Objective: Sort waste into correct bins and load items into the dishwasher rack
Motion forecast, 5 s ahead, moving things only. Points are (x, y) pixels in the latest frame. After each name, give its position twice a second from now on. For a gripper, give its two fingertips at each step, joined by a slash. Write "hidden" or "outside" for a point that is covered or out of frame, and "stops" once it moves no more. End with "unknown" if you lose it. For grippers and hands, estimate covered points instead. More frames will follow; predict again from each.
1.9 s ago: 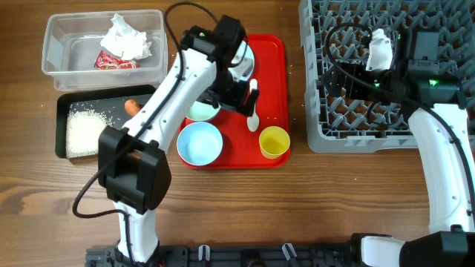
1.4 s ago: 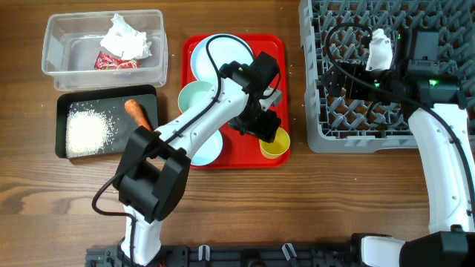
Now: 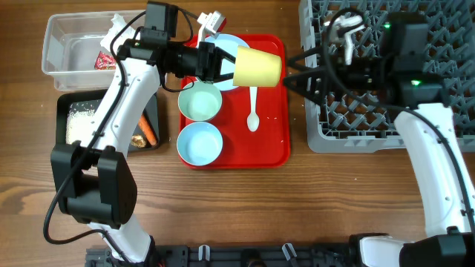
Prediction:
yellow cup: (258, 67) (255, 67) (275, 63) (331, 74) (350, 107) (346, 120) (340, 124) (337, 125) hidden (337, 125) (337, 125)
white spoon: (253, 106) (253, 106) (253, 106) (253, 106) (253, 106) (253, 106) (253, 106) (253, 106) (253, 106) (253, 106) (265, 89)
robot's left gripper: (249, 70)/(249, 70) (251, 70)/(251, 70) (254, 72)/(253, 70) (237, 76)/(251, 73) (160, 80)/(194, 81) (144, 73)/(183, 74) (93, 86)/(130, 74) (79, 95)/(116, 80) stops
robot's right gripper: (275, 83)/(282, 65) (248, 80)/(256, 66) (262, 73)/(271, 63) (326, 81)/(343, 84) (351, 108)/(378, 114) (333, 115)/(358, 119) (329, 115)/(357, 118) (328, 84)/(361, 87) (237, 92)/(262, 85) (244, 119)/(264, 113) (250, 121)/(254, 120)

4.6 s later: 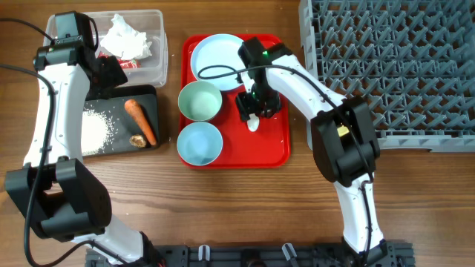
white spoon: (253, 106) (268, 85) (283, 64) (309, 65) hidden hidden hidden hidden hidden hidden hidden
green bowl: (200, 101) (200, 101) (200, 102) (200, 102) (200, 102) (200, 102) (209, 100) (281, 49) hidden (379, 14) (367, 20)
robot's right gripper: (244, 123)/(262, 117) (253, 122)/(255, 121) (273, 109)/(273, 109) (334, 63)/(335, 63) (315, 79)/(333, 83) (222, 87)/(242, 85) (221, 105)/(222, 105) (309, 42)/(309, 42) outside outside outside

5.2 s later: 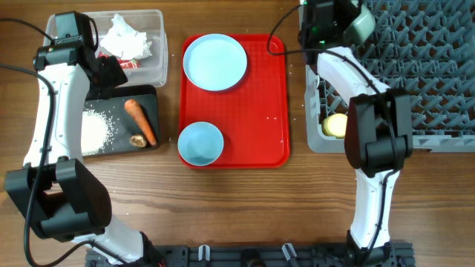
green bowl: (358, 24) (346, 37) (343, 40) (343, 40) (343, 40) (343, 40) hidden hidden hidden hidden (343, 40)
blue bowl: (200, 143) (200, 143) (200, 143) (200, 143) (200, 138) (234, 95) (285, 67) (333, 64) (381, 61) (365, 77) (351, 90)
robot's right gripper: (347, 7)/outside outside outside (211, 81)/(245, 78) (215, 140)/(224, 140) (237, 123)/(237, 123) (409, 29)/(410, 29) (418, 44)/(418, 44) (394, 50)/(394, 50) (371, 65)/(372, 65) (310, 74)/(347, 57)

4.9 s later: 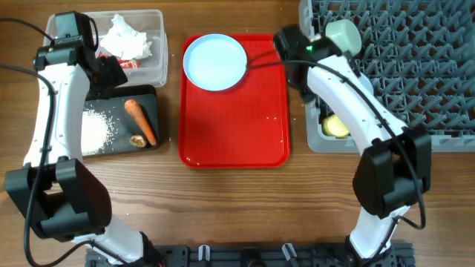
light blue plate: (215, 62) (215, 62) (215, 62) (210, 71) (282, 53) (354, 35) (397, 28) (397, 40) (396, 52) (396, 56) (396, 56)
robot's right gripper: (324, 87)/(358, 66) (229, 19)/(258, 21) (233, 75)/(247, 80) (239, 81)/(240, 81) (317, 12)/(317, 12) outside (430, 30)/(430, 30) (452, 22)/(452, 22) (419, 36)/(427, 36) (390, 19)/(441, 21) (424, 8)/outside

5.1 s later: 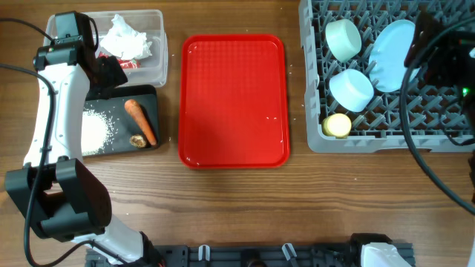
robot's left gripper: (79, 95)/(116, 80) (79, 95)/(116, 80) (79, 95)/(116, 80) (79, 95)/(116, 80) (79, 95)/(116, 80) (79, 95)/(116, 80) (87, 60)/(125, 44) (103, 130)/(140, 120) (110, 138)/(148, 133) (119, 144)/(155, 139) (119, 144)/(155, 139)
robot's right gripper: (416, 21)/outside (382, 51)/(439, 53) (338, 128)/(377, 127) (337, 135)/(376, 134) stops

